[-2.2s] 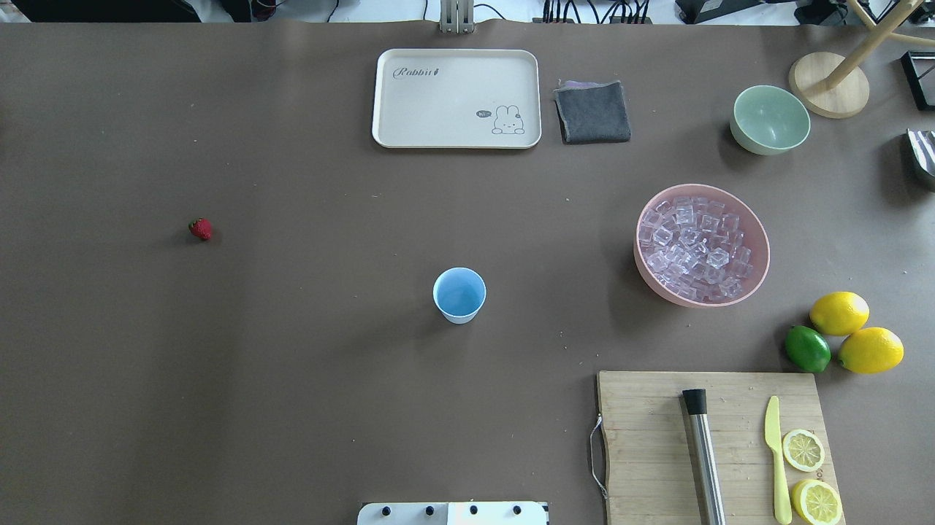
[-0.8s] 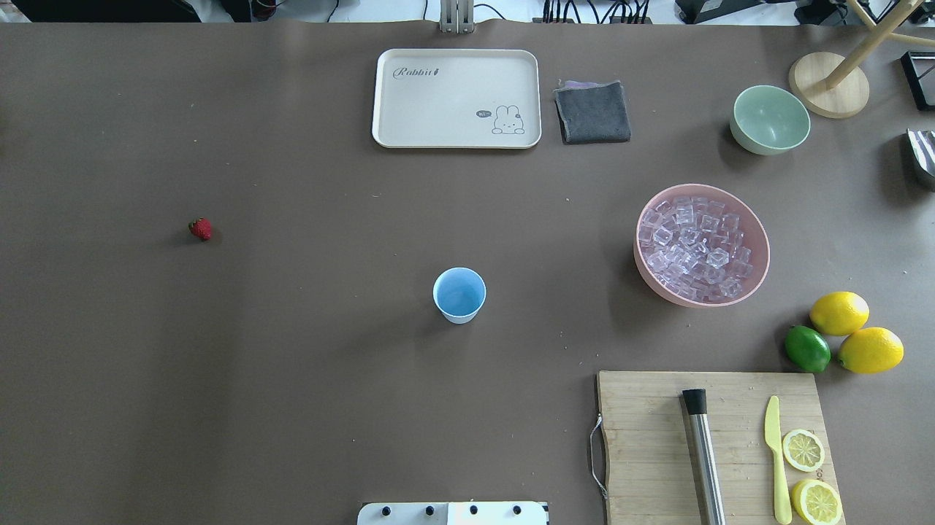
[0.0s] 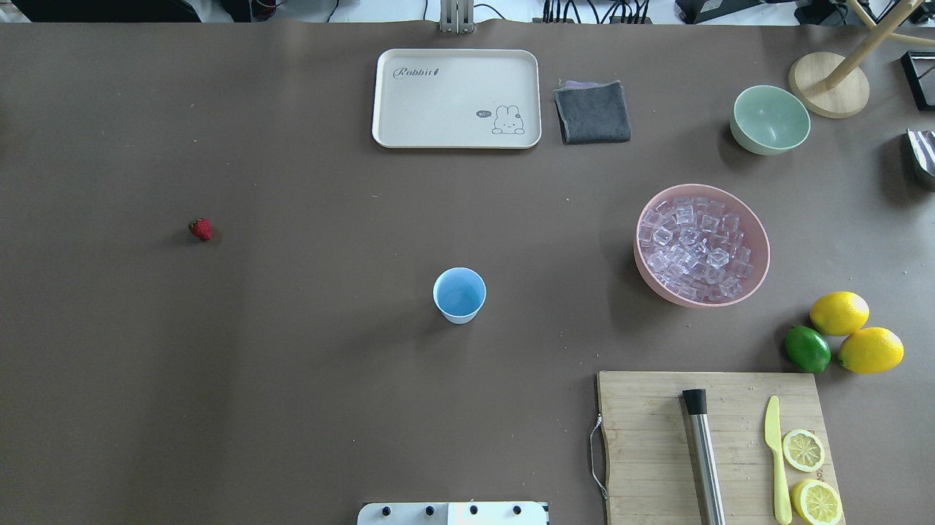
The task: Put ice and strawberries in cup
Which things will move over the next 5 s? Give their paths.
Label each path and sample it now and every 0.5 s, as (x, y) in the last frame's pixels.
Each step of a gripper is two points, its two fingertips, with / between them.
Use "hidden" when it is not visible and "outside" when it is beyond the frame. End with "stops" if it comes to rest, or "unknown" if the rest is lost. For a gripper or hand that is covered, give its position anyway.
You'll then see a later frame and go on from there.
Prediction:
clear ice cube: (714, 286) (714, 286) (714, 286) (714, 286) (714, 286) (714, 286) (714, 286) (716, 286) (717, 287) (715, 286) (673, 277)
robot's right gripper: outside outside (813, 218)/(852, 195) (732, 249)/(767, 223) (705, 272)/(735, 248) (705, 283)/(730, 262) (709, 286)/(735, 266) (712, 289)/(737, 269) (716, 288)/(732, 275) (712, 283)/(723, 274) (689, 274)/(701, 266)

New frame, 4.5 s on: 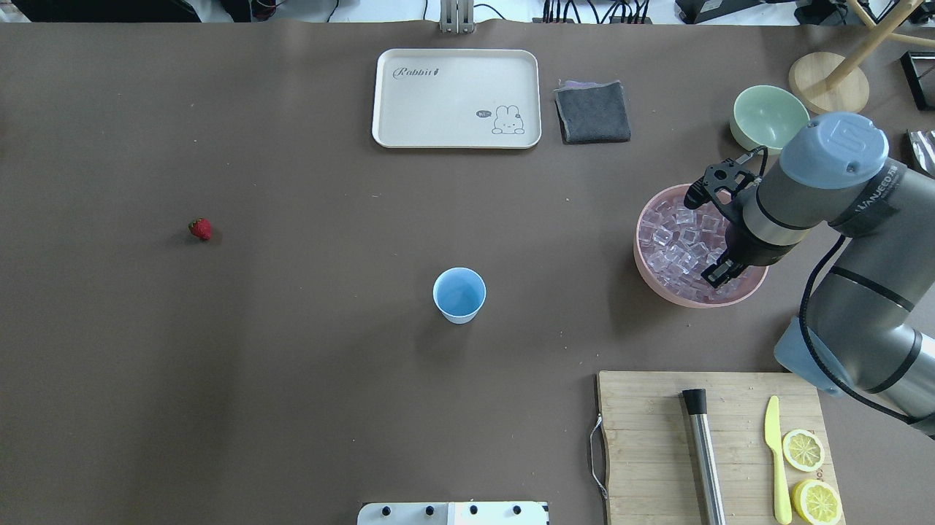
clear ice cube: (719, 287) (677, 278) (631, 272) (546, 288) (474, 302) (450, 306) (455, 306) stops
robot's right gripper: (713, 284)/(724, 275) (694, 276)/(706, 267) (623, 262)/(637, 255) (529, 274)/(544, 269) (464, 296)/(480, 292) (440, 299)/(456, 296) (428, 292)/(474, 283) (495, 254)/(553, 243) (598, 235)/(651, 214) (661, 229)/(709, 202) (697, 237)/(729, 216)

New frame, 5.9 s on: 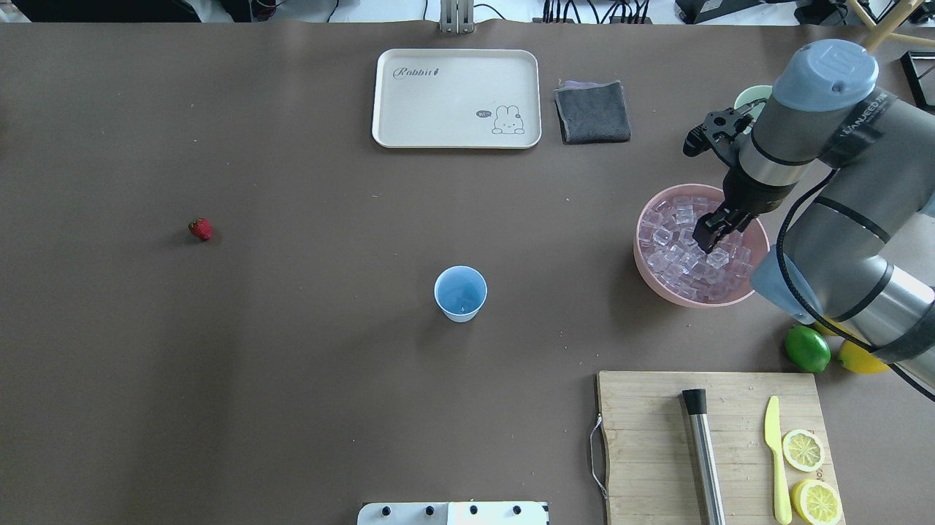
clear ice cube: (717, 258) (717, 258) (720, 259) (720, 261) (717, 249) (675, 240) (561, 265) (481, 287) (460, 300) (454, 303) (453, 302)
robot's right gripper: (704, 248)/(735, 228) (703, 257)/(732, 237) (701, 263)/(728, 245) (704, 262)/(722, 250) (704, 248)/(716, 240) (667, 236)/(680, 229) (544, 263)/(560, 260) (465, 281)/(482, 279) (451, 293)/(469, 291) (449, 276)/(493, 274) (542, 232)/(583, 232)

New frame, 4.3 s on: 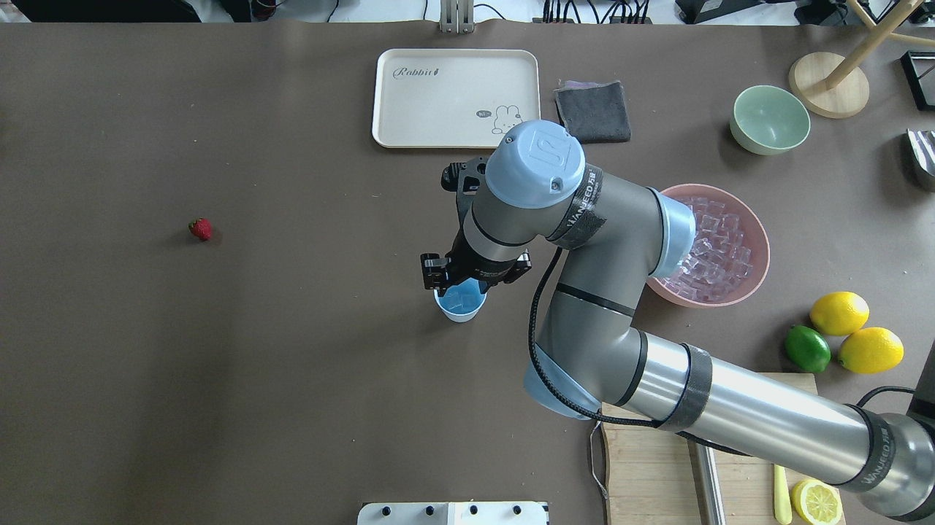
clear ice cube: hidden hidden (678, 258) (678, 258) (678, 258) (678, 258) (678, 258) (678, 258) (678, 260) (673, 256) (644, 251)
robot's right gripper: (443, 289)/(479, 286) (503, 247)/(546, 247) (605, 219)/(646, 222) (669, 224)/(708, 226) (678, 229)/(716, 230) (658, 245)/(695, 248) (654, 254)/(688, 256) (655, 256)/(688, 258) (659, 258)/(686, 259) (665, 258)/(676, 258) (641, 243)/(653, 243)

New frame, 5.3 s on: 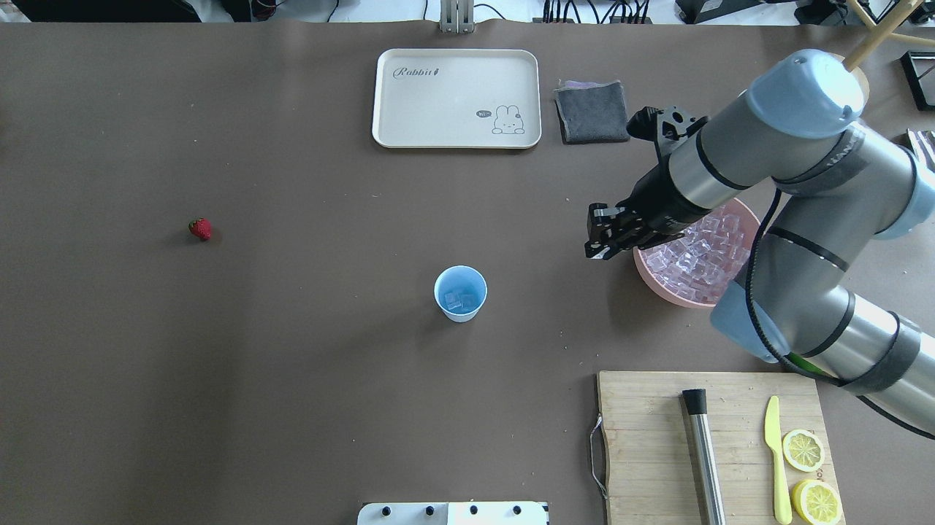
clear ice cube: (599, 255) (492, 285) (463, 294) (466, 300) stops
robot's left gripper: outside outside outside outside outside outside (73, 203)/(130, 186) (149, 229)/(202, 213) (170, 228)/(218, 214) (177, 226)/(222, 214) (185, 232)/(223, 221)
robot's right gripper: (585, 252)/(598, 254) (482, 283)/(496, 285) (454, 289)/(468, 291) (446, 283)/(476, 286) (491, 250)/(549, 257) (616, 208)/(673, 208) (756, 201)/(809, 188) (824, 200)/(876, 185) (834, 198)/(887, 183) (838, 203)/(891, 187) (841, 207)/(894, 192)

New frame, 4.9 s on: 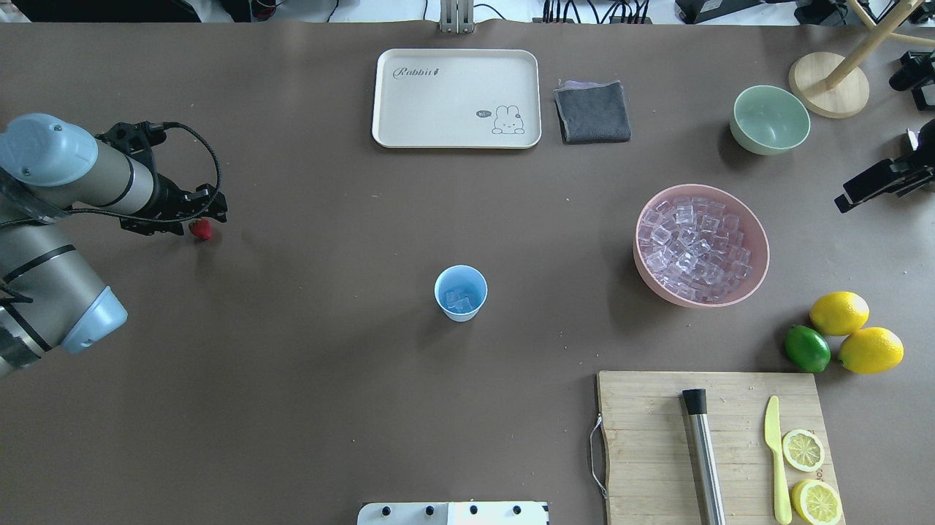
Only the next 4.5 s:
red strawberry: (200, 229) (227, 229) (253, 230) (283, 232) (406, 279) (448, 301) hidden (457, 289) stops
robot's left gripper: (183, 230)/(223, 218) (191, 234)/(222, 224) (211, 228)/(227, 222) (282, 236)/(299, 225) (396, 279)/(412, 268) (442, 306)/(459, 294) (430, 312)/(470, 285) (348, 260)/(404, 237) (123, 167)/(186, 166) outside
robot's right gripper: (841, 206)/(894, 191) (841, 207)/(894, 192) (841, 207)/(894, 192) (843, 211)/(896, 195) (846, 215)/(898, 198) (846, 216)/(898, 200) (848, 216)/(899, 200) (854, 211)/(907, 196) (902, 202)/outside outside

